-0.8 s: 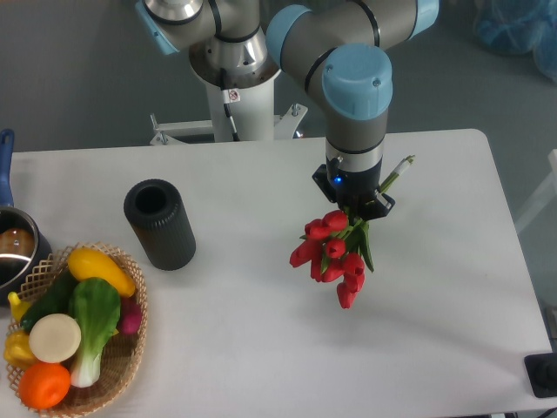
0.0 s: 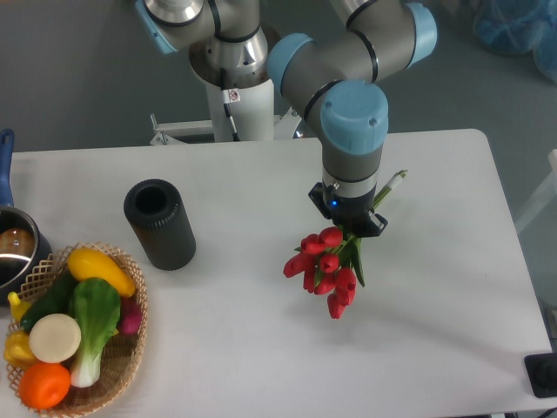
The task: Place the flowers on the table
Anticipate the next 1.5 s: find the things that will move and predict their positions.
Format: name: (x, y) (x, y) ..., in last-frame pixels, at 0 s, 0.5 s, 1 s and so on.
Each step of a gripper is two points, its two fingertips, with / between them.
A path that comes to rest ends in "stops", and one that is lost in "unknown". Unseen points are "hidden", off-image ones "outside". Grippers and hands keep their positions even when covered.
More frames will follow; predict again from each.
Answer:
bunch of red tulips: (333, 258) (330, 283) (326, 293) (322, 298)
black robot gripper: (345, 234)/(357, 241) (342, 260)/(353, 267) (336, 261)/(361, 276) (330, 255)/(373, 280)

